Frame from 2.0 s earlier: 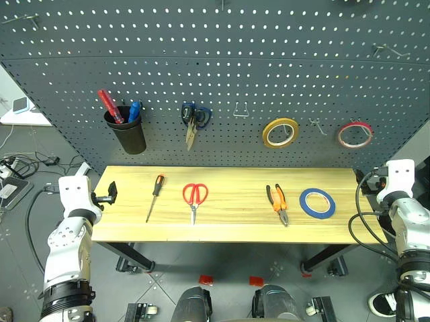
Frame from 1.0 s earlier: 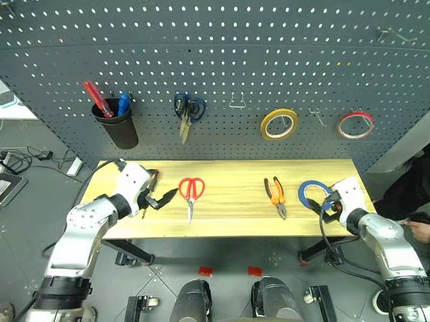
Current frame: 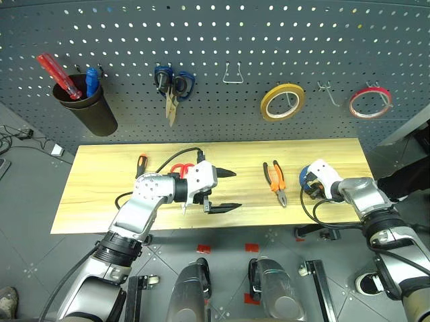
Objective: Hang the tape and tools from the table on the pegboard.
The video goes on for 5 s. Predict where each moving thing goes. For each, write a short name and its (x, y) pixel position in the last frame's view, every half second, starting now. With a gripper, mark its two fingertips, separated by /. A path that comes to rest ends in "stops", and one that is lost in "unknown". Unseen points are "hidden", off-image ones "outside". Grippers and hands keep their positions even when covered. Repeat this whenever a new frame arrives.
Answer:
blue tape roll: (316, 180) (329, 162) (337, 108) (331, 103) (325, 103) (321, 102) (318, 103) (318, 102) (318, 102) (322, 99) (329, 95)
orange and black pliers: (276, 182) (275, 182) (275, 182) (274, 181) (273, 180) (271, 179) (273, 179) (259, 119) (240, 47) (233, 31) (233, 34)
black and orange screwdriver: (139, 178) (138, 178) (138, 178) (136, 179) (134, 179) (132, 180) (132, 180) (131, 180) (131, 180) (131, 176) (131, 172)
left gripper: (237, 174)/(243, 205) (239, 154)/(251, 183) (247, 124)/(265, 153) (231, 136)/(245, 164) (209, 152)/(219, 178) (196, 160)/(204, 187) (198, 161)/(205, 188) (188, 144)/(203, 166) (176, 123)/(201, 140) (177, 113)/(205, 128) (182, 111)/(210, 125)
right gripper: (309, 191)/(317, 187) (313, 179)/(318, 174) (311, 129)/(320, 121) (295, 145)/(308, 139) (274, 170)/(293, 166) (262, 184)/(281, 182) (268, 182)/(278, 181) (252, 126)/(266, 123) (229, 58)/(249, 54) (221, 42)/(243, 36) (221, 43)/(247, 33)

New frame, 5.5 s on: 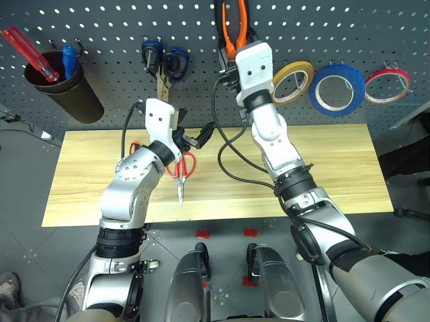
blue tape roll: (337, 91) (337, 90) (332, 89) (331, 90) (328, 94) (327, 94) (327, 93) (327, 93) (327, 93) (321, 91) (334, 86)
orange and black pliers: (234, 37) (234, 38) (232, 40) (231, 41) (232, 47) (229, 47) (228, 47) (228, 47) (228, 47) (220, 46) (230, 35)
red-handled scissors: (181, 173) (180, 173) (179, 174) (179, 175) (180, 177) (179, 180) (171, 152) (160, 111) (165, 93) (149, 92) (153, 82)
black and orange screwdriver: (132, 168) (131, 168) (130, 169) (129, 170) (132, 171) (130, 172) (130, 172) (130, 172) (130, 172) (124, 174) (126, 168)
left gripper: (187, 109)/(215, 121) (179, 141)/(209, 147) (167, 174)/(198, 177) (163, 185)/(189, 187) (168, 190)/(183, 191) (171, 193)/(178, 194) (164, 167)/(169, 168) (152, 128)/(157, 129) (156, 111)/(161, 112) (137, 168)/(169, 171) (101, 165)/(132, 166)
right gripper: (221, 44)/(251, 30) (225, 91)/(257, 77) (215, 151)/(242, 135) (213, 189)/(231, 168) (214, 193)/(231, 173) (221, 186)/(239, 161) (216, 173)/(236, 142) (211, 159)/(232, 123) (204, 146)/(228, 107) (204, 167)/(226, 140) (176, 154)/(205, 129)

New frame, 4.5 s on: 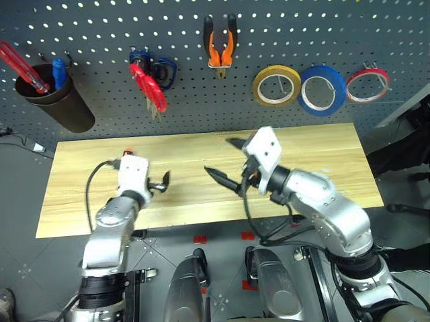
blue tape roll: (321, 91) (334, 86) (334, 81) (334, 82) (336, 85) (332, 89) (329, 94) (326, 99) (324, 101) (324, 102) (316, 104)
orange and black pliers: (220, 46) (230, 35) (226, 29) (227, 29) (232, 32) (233, 37) (236, 44) (236, 51) (238, 55) (238, 56) (231, 62)
red-handled scissors: (149, 92) (153, 82) (146, 78) (149, 77) (154, 77) (157, 79) (162, 84) (165, 88) (166, 91) (169, 91) (167, 94)
black and orange screwdriver: (124, 174) (126, 168) (123, 168) (125, 162) (119, 122) (89, 55) (50, 18) (36, 10) (55, 34) (65, 61) (69, 69)
left gripper: (137, 168)/(169, 171) (101, 165)/(132, 166) (113, 163)/(138, 163) (122, 158)/(130, 160) (119, 120)/(126, 124) (86, 40)/(95, 47) (38, 1)/(51, 4) (21, 3)/(34, 3) (46, 16)/(58, 16) (12, 19)/(62, 26) (73, 89)/(122, 88)
right gripper: (204, 167)/(226, 140) (176, 154)/(205, 129) (175, 156)/(203, 129) (183, 159)/(208, 131) (178, 170)/(196, 132) (174, 161)/(192, 121) (164, 136)/(187, 97) (152, 118)/(180, 81) (142, 110)/(172, 74) (137, 108)/(169, 72) (189, 117)/(217, 88)

